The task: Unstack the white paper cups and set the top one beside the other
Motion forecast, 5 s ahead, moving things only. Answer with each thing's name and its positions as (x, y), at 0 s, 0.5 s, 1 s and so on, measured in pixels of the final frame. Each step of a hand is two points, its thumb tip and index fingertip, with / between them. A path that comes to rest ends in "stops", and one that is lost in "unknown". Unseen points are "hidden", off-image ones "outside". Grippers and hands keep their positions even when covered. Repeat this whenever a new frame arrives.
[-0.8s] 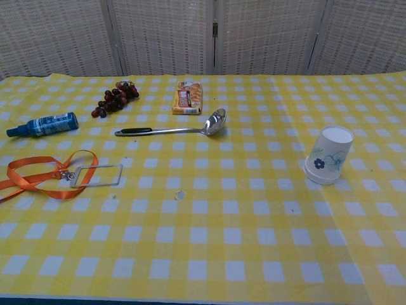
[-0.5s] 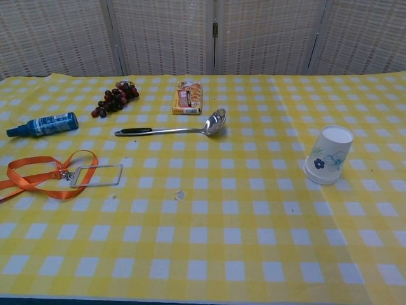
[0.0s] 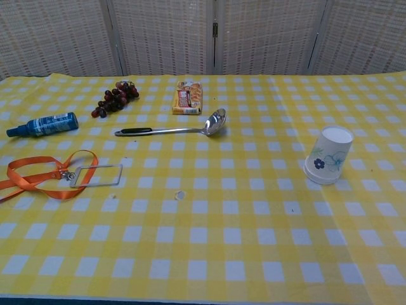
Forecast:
white paper cup with blue flowers: (329, 154) (329, 154) (329, 154) (329, 154) (329, 152) (333, 137) (317, 133) (294, 137) (284, 155) stops
robot hand: outside (356, 144)/(318, 104) (353, 147)/(318, 113) (348, 149)/(318, 125) (345, 148)/(320, 130) (351, 132)/(325, 114) (335, 127)/(308, 110) (311, 131)/(285, 114) (299, 150)/(274, 133) (308, 144)/(278, 119) (322, 130)/(289, 95)

